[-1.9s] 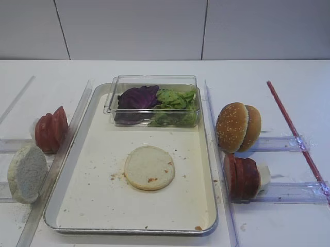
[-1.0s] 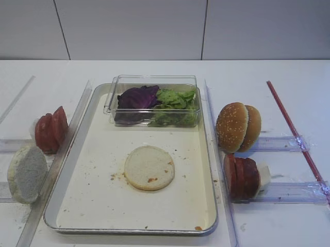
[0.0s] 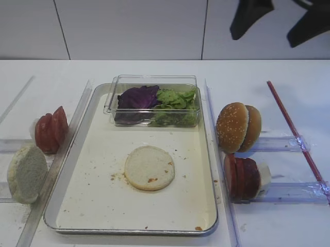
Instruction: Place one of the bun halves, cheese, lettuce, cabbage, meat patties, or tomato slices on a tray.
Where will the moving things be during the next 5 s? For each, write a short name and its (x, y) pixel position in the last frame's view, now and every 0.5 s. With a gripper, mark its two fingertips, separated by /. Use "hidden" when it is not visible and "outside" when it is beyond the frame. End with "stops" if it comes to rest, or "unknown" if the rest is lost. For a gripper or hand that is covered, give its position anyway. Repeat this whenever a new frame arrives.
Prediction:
green lettuce leaf: (175, 101) (175, 101) (175, 101) (175, 101) (176, 101) (177, 101) (176, 90) (175, 78) (172, 62) (164, 49) (158, 103)
robot's right gripper: (242, 33)/(285, 38) (174, 59)/(212, 63) (160, 75)/(193, 77) (156, 86)/(186, 86) (163, 99)/(188, 96) (166, 108)/(186, 106) (177, 113)/(180, 112) (179, 103)/(182, 103) (176, 65)/(179, 64) (164, 58)/(168, 57) (159, 119)/(164, 118)

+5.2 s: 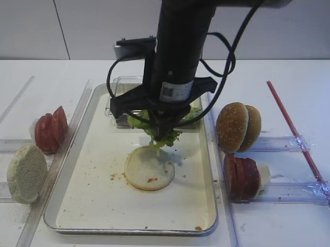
green lettuce leaf: (155, 129) (151, 145) (150, 158) stops
robot's right gripper: (156, 137)/(160, 136) (150, 155)/(154, 154) (142, 157)/(161, 152) (140, 155)/(164, 148) (146, 126)/(172, 120) (220, 65)/(246, 64) (321, 51)/outside outside outside outside outside

